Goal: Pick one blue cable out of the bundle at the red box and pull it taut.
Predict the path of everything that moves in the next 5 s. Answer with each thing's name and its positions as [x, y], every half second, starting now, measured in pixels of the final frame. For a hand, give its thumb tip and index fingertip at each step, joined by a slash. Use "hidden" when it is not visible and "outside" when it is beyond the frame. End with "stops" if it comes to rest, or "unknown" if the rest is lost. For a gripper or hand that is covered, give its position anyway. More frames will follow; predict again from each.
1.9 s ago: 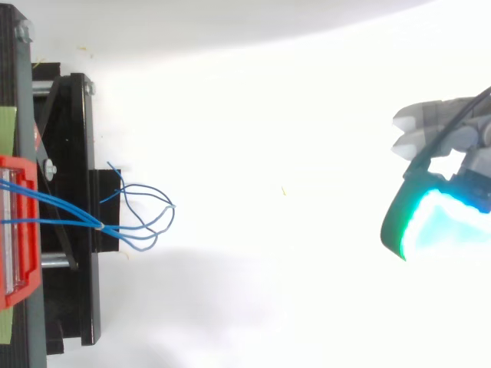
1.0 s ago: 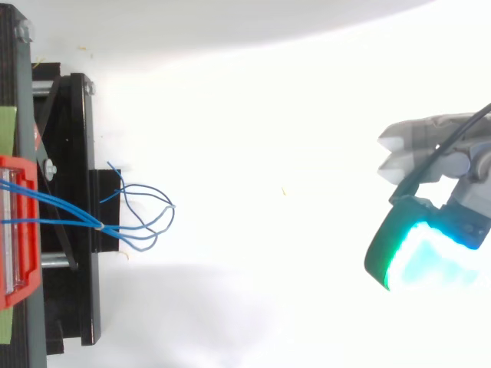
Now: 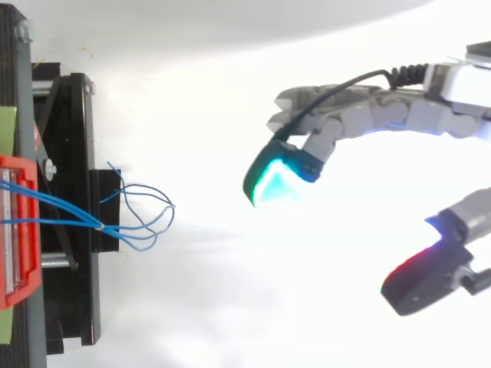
five-fingered robot hand: [378, 283]/[265, 214] [329, 248]/[225, 178] [271, 218]/[189, 161] [240, 206]/[171, 157] [198, 248]/[137, 212] [174, 249]/[113, 221] [139, 243]/[88, 223] [127, 250]/[86, 237] [111, 265]/[82, 248] [108, 258]/[89, 249] [101, 246]/[84, 252]

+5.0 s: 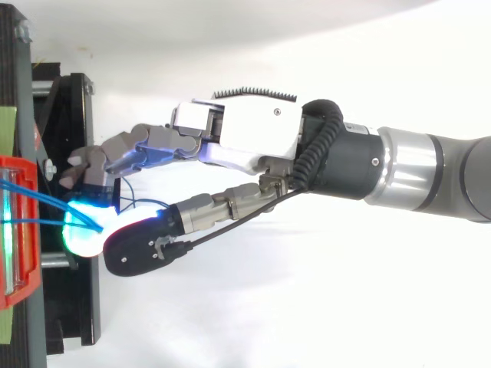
blue cable: [106, 226] [108, 230] [111, 231] [116, 228] [129, 222] [137, 220] [139, 221] [139, 220] [141, 223] stops
blue cable: [101, 220] [104, 225] [107, 228] [114, 227] [127, 217] [136, 213] [139, 215] [139, 213] [141, 213] stops
blue cable: [111, 221] [113, 226] [116, 229] [121, 227] [133, 216] [141, 211] [144, 212] stops
five-fingered robot hand: [101, 246]/[84, 252] [105, 258]/[88, 257] [106, 263]/[91, 262] [107, 258]/[96, 263] [133, 250]/[127, 254] [149, 250]/[145, 252] [173, 266]/[154, 251] [162, 258]/[155, 249] [161, 257]/[158, 250] stops

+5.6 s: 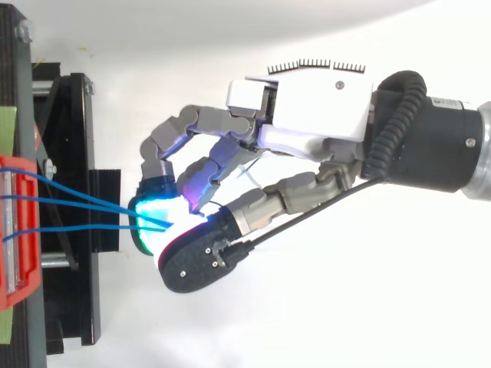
blue cable: [143, 224] [145, 227] [145, 228] [151, 226] [148, 229] [149, 231] [150, 232] [150, 233] [153, 238] [156, 244] [158, 239]
blue cable: [143, 214] [144, 218] [145, 219] [148, 222] [142, 228] [143, 229] [144, 229] [145, 230] [132, 245] [115, 263] [94, 273]
blue cable: [146, 212] [146, 214] [147, 213] [150, 222] [144, 227] [144, 224] [145, 224] [146, 224] [135, 233] [120, 245] [90, 274]
five-fingered robot hand: [156, 259]/[156, 251] [162, 270]/[151, 253] [153, 254]/[151, 252] [160, 265]/[161, 251] [171, 279]/[156, 254] [153, 255]/[151, 254] [153, 252]/[152, 254] [153, 249]/[153, 254] [160, 259]/[155, 255] [170, 272]/[157, 255] [164, 264]/[158, 257]

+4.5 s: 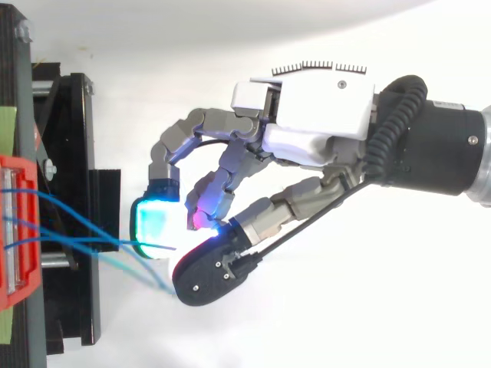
blue cable: [156, 244] [158, 239] [162, 240] [164, 240] [162, 240] [164, 238] [170, 232] stops
blue cable: [115, 263] [94, 273] [90, 271] [89, 270] [89, 270] [88, 270] [88, 268] [90, 265] stops
blue cable: [120, 245] [90, 274] [82, 279] [78, 281] [77, 281] [77, 280] stops
five-fingered robot hand: [170, 272]/[157, 255] [164, 264]/[158, 257] [159, 260]/[157, 257] [156, 258]/[157, 259] [155, 259]/[156, 260] [165, 258]/[167, 258] [190, 255]/[192, 250] [196, 251]/[199, 242] stops

